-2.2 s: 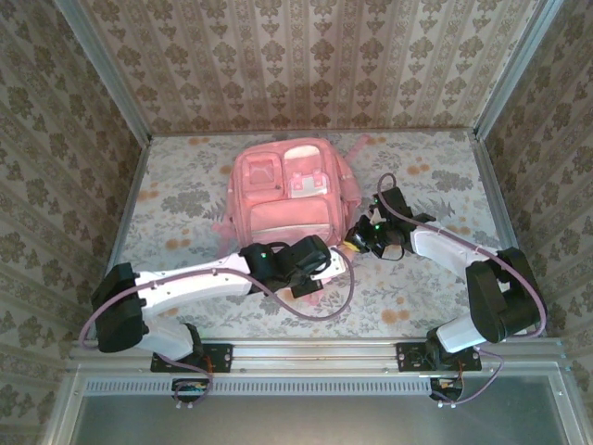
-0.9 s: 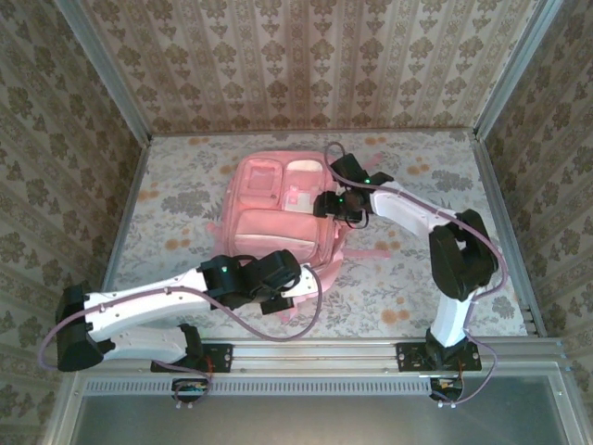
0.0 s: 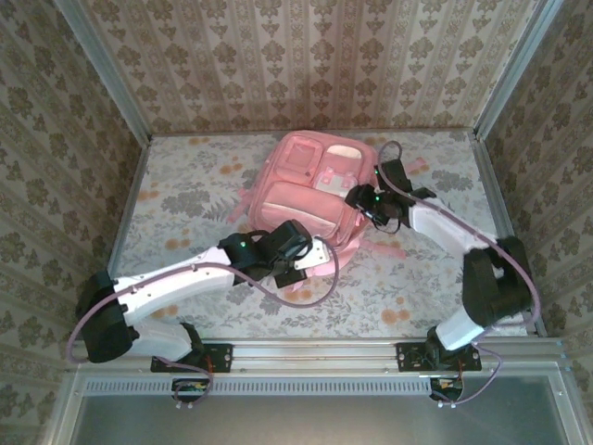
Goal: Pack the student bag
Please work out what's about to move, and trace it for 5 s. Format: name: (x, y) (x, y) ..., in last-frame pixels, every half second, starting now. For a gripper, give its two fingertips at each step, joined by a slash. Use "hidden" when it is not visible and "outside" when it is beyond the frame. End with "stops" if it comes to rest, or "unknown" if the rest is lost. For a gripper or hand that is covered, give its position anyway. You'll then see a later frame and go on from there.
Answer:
pink backpack: (311, 201) (314, 202) (315, 204) (316, 206) (317, 207) (318, 209) (322, 212) stops
robot's left gripper: (300, 262)/(300, 262) (309, 258)/(309, 258) (311, 273)/(311, 273) (311, 281)/(311, 282) (308, 278)/(308, 279) (306, 270)/(306, 271) (322, 277)/(322, 278) (329, 280)/(329, 281) (326, 284)/(326, 285) (316, 280)/(316, 280) (314, 274)/(314, 274)
robot's right gripper: (349, 201)/(363, 211) (331, 237)/(343, 250) (322, 253)/(333, 263) (332, 264)/(333, 264) (341, 260)/(341, 260) (345, 246)/(353, 251) (353, 254)/(363, 266) (345, 266)/(354, 279) (344, 274)/(345, 275) (351, 268)/(352, 268) (361, 258)/(362, 258)

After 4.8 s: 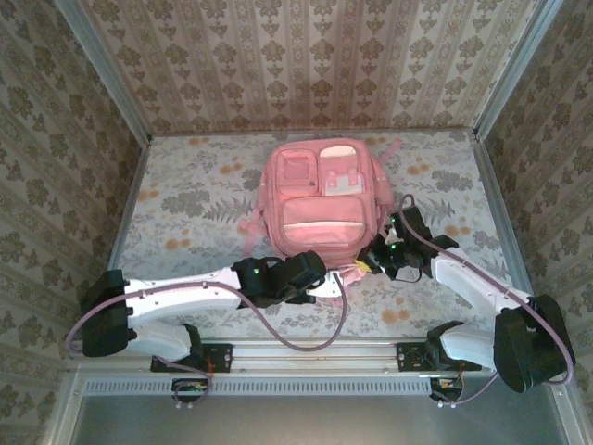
robot's left gripper: (314, 275)/(314, 276) (317, 271)/(317, 271) (317, 276)/(317, 277) (310, 281)/(312, 296) (295, 271)/(304, 277) (300, 283)/(311, 287) (294, 284)/(307, 288) (298, 285)/(300, 286) (293, 276)/(294, 276) (291, 270)/(292, 271) (281, 278)/(282, 278)
robot's right gripper: (358, 261)/(359, 261) (360, 244)/(370, 255) (335, 259)/(345, 274) (329, 274)/(330, 274) (327, 272)/(327, 272) (315, 270)/(315, 271) (314, 271)/(314, 271) (314, 271)/(314, 271) (315, 263)/(316, 263) (331, 257)/(332, 257) (368, 253)/(369, 253)

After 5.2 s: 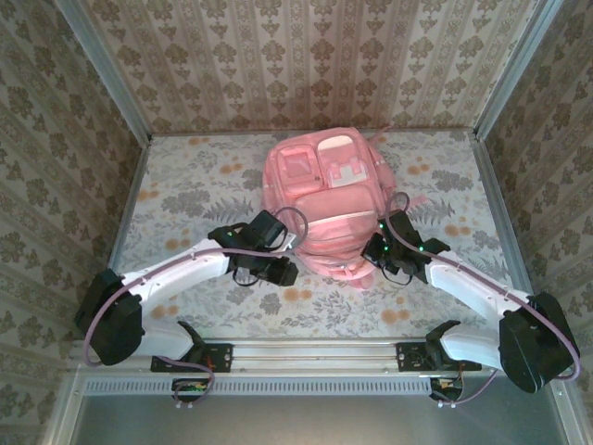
robot's left gripper: (285, 276)/(293, 279) (313, 272)/(325, 276) (308, 277)/(321, 281) (302, 282)/(316, 286) (300, 284)/(311, 288) (300, 284)/(302, 284) (289, 274)/(289, 274) (296, 282)/(305, 285) (314, 280)/(326, 284) (312, 278)/(318, 280) (309, 280)/(309, 280)
robot's right gripper: (365, 253)/(365, 253) (348, 260)/(348, 261) (343, 264)/(344, 264) (334, 267)/(335, 267) (329, 269)/(330, 270) (328, 268)/(328, 269) (342, 264)/(343, 265) (350, 263)/(350, 263) (345, 264)/(346, 265) (339, 267)/(339, 268) (344, 265)/(344, 265)

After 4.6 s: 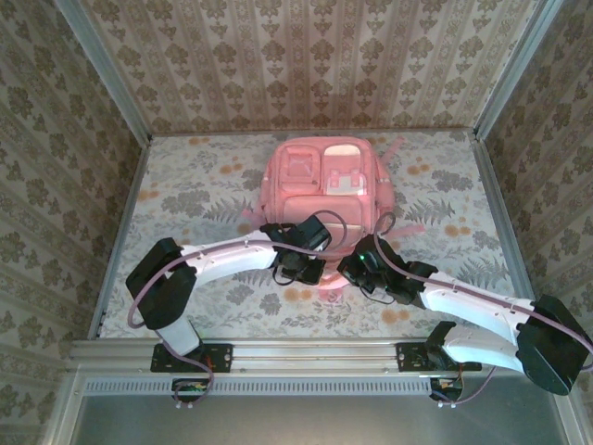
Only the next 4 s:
pink backpack: (326, 210) (327, 210) (333, 206) (341, 201) (338, 202) (335, 204) stops
robot's left gripper: (313, 278)/(315, 279) (305, 280)/(305, 280) (301, 269)/(302, 269) (297, 243)/(297, 243) (273, 222)/(287, 221) (210, 188)/(243, 185) (174, 218)/(207, 213) (176, 219)/(208, 216) (182, 209)/(213, 210)
robot's right gripper: (339, 267)/(339, 267) (346, 264)/(347, 264) (373, 249)/(373, 249) (404, 244)/(405, 244) (397, 242)/(398, 242) (339, 259)/(365, 259) (383, 229)/(419, 225) (412, 219)/(444, 225) (401, 201)/(433, 203)

